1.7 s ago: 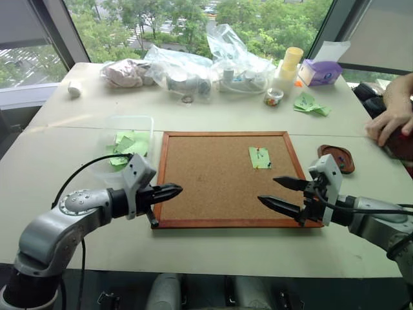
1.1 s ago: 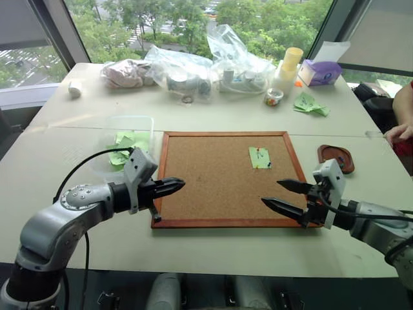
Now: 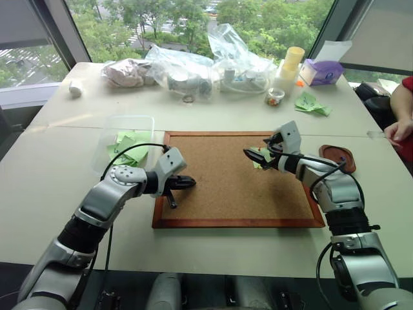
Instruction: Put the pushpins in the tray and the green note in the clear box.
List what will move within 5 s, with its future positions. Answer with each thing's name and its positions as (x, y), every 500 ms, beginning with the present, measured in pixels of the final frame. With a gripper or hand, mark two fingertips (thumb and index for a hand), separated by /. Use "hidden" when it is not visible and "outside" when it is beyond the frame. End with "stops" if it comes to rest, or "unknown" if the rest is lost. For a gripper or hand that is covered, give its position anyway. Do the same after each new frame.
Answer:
red pushpin: (259, 149) (259, 149) (258, 149) hidden hidden (258, 148) (263, 141) (268, 134) (310, 141) (334, 154) (335, 158)
right gripper: (243, 150)/(263, 140) (253, 139)/(265, 133) (263, 129)/(267, 127) (258, 140)/(267, 135) (254, 147)/(263, 143) (256, 146)/(259, 145) (261, 139)/(264, 138) (267, 132)/(269, 130) (308, 139)/(311, 138) (329, 149)/(337, 147) (302, 155)/(320, 149)
human hand: (395, 139)/(389, 139) outside outside (399, 158)/(391, 149) (399, 156)/(390, 148) (400, 158)/(390, 149) (403, 160)/(393, 152) (407, 162)/(396, 155) (409, 163)/(401, 157) (410, 163)/(403, 158) outside

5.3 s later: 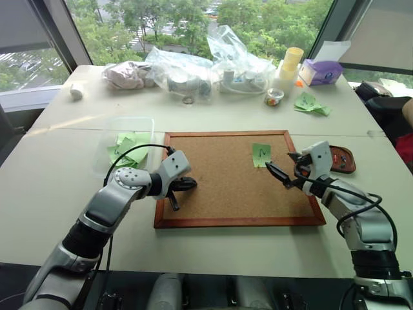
green paper note: (261, 155) (261, 155) (261, 155) (261, 155) (261, 155) (261, 155) (261, 155) (261, 156) (263, 151) (267, 142) (271, 133)
dark blue pushpin: (270, 163) (270, 163) (273, 159) (296, 144) (319, 150) (332, 154) stops
yellow pushpin: (258, 166) (258, 166) (258, 166) (258, 166) (258, 166) (258, 166) (258, 166) (258, 166) (260, 161) (263, 153) (266, 145)
left gripper: (197, 183)/(196, 185) (197, 183)/(196, 185) (197, 183)/(196, 185) (197, 183)/(196, 185) (197, 183)/(196, 186) (197, 183)/(196, 186) (198, 183)/(197, 186) (198, 184)/(197, 187) (206, 171)/(201, 172) (218, 148)/(208, 147) (230, 126)/(215, 121)
right gripper: (265, 163)/(287, 153) (263, 163)/(276, 158) (270, 158)/(275, 156) (294, 143)/(297, 141) (317, 149)/(320, 147) (327, 147)/(336, 145) (262, 164)/(280, 153) (246, 170)/(263, 160) (253, 164)/(262, 158) (258, 155)/(264, 150) (263, 145)/(267, 143)
human hand: outside outside outside outside (394, 145)/(381, 135) (396, 149)/(387, 139) (401, 154)/(388, 141) outside outside outside (407, 161)/(396, 152)

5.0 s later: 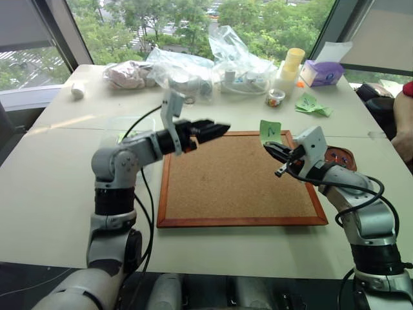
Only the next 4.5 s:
green paper note: (271, 133) (263, 133) (257, 131) (249, 130) (245, 141) (258, 149) (257, 152) (225, 150) (173, 145) (122, 140)
yellow pushpin: (266, 145) (258, 144) (253, 141) (247, 139) hidden (327, 150) hidden hidden hidden hidden
left gripper: (230, 126)/(215, 121) (248, 116)/(241, 115) (257, 123)/(252, 122) (262, 130)/(259, 128) (258, 142)/(256, 142) (271, 151)/(269, 152) (270, 153)/(269, 154) (234, 149)/(234, 150) (175, 141)/(178, 143) (117, 134)/(122, 136)
right gripper: (263, 145)/(267, 143) (256, 145)/(259, 142) (251, 142)/(254, 139) (245, 139)/(248, 136) (314, 129)/(316, 127) (325, 145)/(328, 143) (323, 151)/(334, 147) (300, 158)/(312, 148) (260, 168)/(272, 150) (221, 179)/(231, 152)

